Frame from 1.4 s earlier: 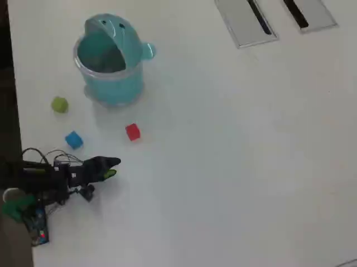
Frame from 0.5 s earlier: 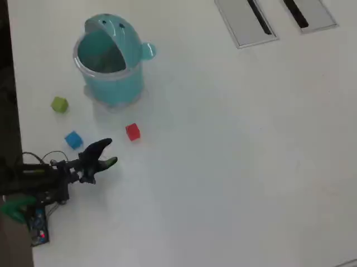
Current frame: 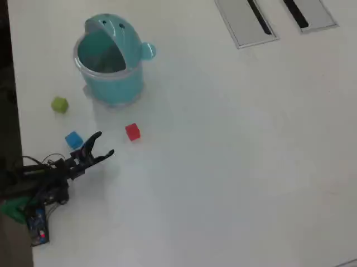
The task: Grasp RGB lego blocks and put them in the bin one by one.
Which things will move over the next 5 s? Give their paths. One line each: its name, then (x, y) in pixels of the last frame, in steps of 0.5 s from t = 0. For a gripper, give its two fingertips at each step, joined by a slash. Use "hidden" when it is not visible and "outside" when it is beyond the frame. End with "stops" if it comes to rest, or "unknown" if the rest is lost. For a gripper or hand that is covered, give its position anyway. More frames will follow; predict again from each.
red lego block: (133, 132) (133, 132) (133, 132) (133, 131) (135, 132) (131, 125) (126, 112) (91, 89) (77, 62) (90, 47) hidden
gripper: (105, 136)/(111, 147) (107, 128)/(115, 136) (115, 124)/(123, 132) (124, 130)/(130, 138) (131, 129)/(137, 137) (134, 126)/(138, 131) (123, 108)/(127, 114) (93, 90)/(99, 95) (75, 62)/(82, 65) (89, 46)/(96, 48) (90, 46)/(99, 48)

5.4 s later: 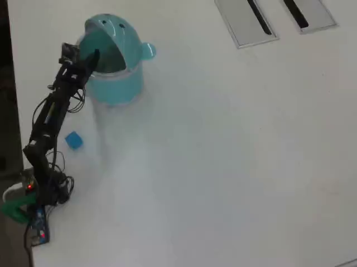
gripper: (82, 45)/(93, 48) (67, 63)/(78, 66) (62, 97)/(73, 98) (55, 112)/(67, 112) (47, 118)/(58, 115) (46, 118)/(56, 115) (43, 103)/(53, 100) (54, 104)/(63, 102) (56, 106)/(65, 104) (54, 105)/(63, 102) (57, 102)/(63, 101)

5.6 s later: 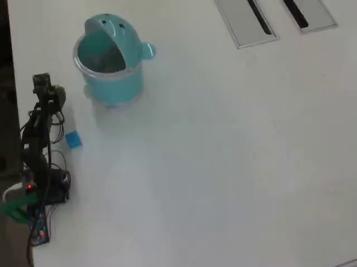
green lego block: (56, 92) (57, 81) (66, 65) (85, 57) (96, 52) hidden hidden hidden hidden hidden hidden
gripper: (52, 90)/(58, 89) (54, 79)/(61, 78) (66, 59)/(73, 60) (93, 45)/(100, 47) (92, 44)/(101, 46) (78, 58)/(87, 59) (69, 77)/(79, 78) (59, 96)/(69, 95) (61, 113)/(70, 112) (61, 127)/(70, 126) (63, 136)/(72, 135)

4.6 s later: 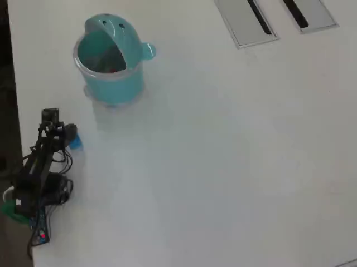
blue lego block: (73, 140) (73, 140) (73, 140) (73, 139) (69, 123) (61, 96) (67, 76) (76, 57) (90, 45) hidden hidden
gripper: (61, 129)/(71, 128) (64, 136)/(73, 135) (67, 138)/(75, 137) (68, 141)/(77, 140) (67, 124)/(74, 123) (57, 96)/(64, 96) (56, 71)/(64, 71) (74, 51)/(81, 53) (90, 42)/(97, 43) (88, 44)/(97, 45) (80, 44)/(89, 46)

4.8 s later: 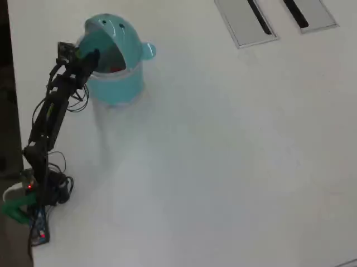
gripper: (83, 46)/(93, 47) (74, 45)/(85, 48) (82, 49)/(92, 56) (86, 54)/(96, 63) (88, 63)/(97, 73) (91, 74)/(99, 83) (109, 95)/(116, 102) (124, 117)/(128, 123) (126, 132)/(130, 138) (122, 142)/(126, 147) (116, 149)/(119, 153)

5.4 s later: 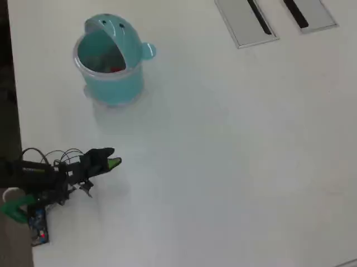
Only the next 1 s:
gripper: (118, 152)/(120, 159) (121, 162)/(118, 169) (119, 170)/(114, 176)

